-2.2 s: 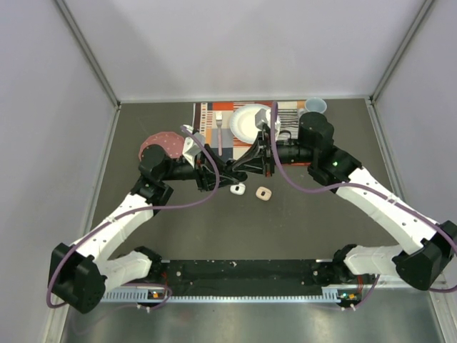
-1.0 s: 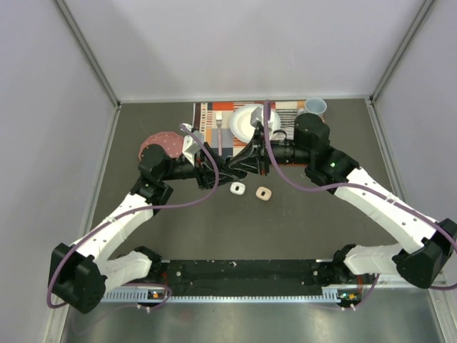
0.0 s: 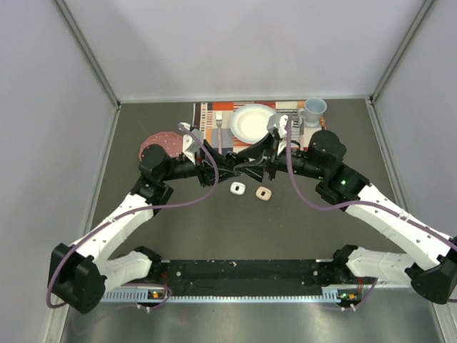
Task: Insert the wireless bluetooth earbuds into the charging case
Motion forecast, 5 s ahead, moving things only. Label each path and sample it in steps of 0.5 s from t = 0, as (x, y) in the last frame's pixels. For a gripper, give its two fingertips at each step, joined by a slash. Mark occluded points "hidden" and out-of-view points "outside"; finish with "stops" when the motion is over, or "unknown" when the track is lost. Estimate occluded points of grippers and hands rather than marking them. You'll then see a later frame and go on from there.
robot's right gripper: (234, 165)/(239, 153) (240, 155)/(253, 137) (250, 139)/(273, 127) (254, 130)/(273, 130) (244, 142)/(260, 140) (238, 148)/(253, 144) (246, 140)/(263, 129) (235, 158)/(252, 141) (234, 160)/(251, 142) (235, 160)/(253, 140) (240, 143)/(262, 135)

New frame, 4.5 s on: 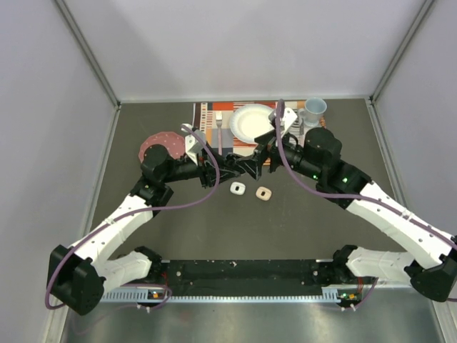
black charging case: (238, 163) (239, 167) (239, 171) (241, 170) (239, 173) (239, 189) (247, 203) (250, 206) stops
robot's left gripper: (239, 167)/(240, 173) (241, 171)/(241, 177) (241, 173)/(242, 179) (242, 172)/(243, 176) (239, 166)/(242, 169) (240, 196)/(243, 197) (248, 208)/(251, 208) (251, 211)/(255, 211) (255, 209)/(259, 208) stops
robot's right gripper: (236, 159)/(254, 139) (239, 145)/(261, 138) (233, 157)/(251, 147) (234, 150)/(259, 141) (252, 146)/(278, 144) (264, 149)/(289, 151) (267, 152)/(291, 155) (267, 155)/(290, 159) stops

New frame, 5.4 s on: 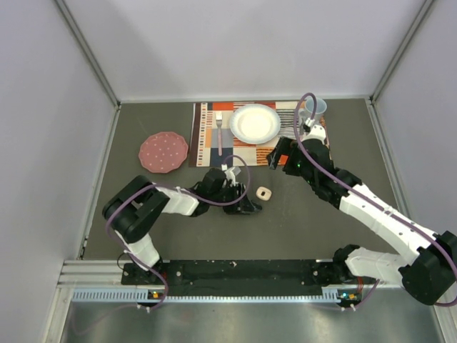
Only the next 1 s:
robot's left gripper: (250, 212)/(256, 211) (229, 202)/(238, 204) (216, 164)/(238, 170)
robot's right gripper: (269, 156)/(292, 160) (272, 154)/(296, 159) (307, 148)/(329, 158)

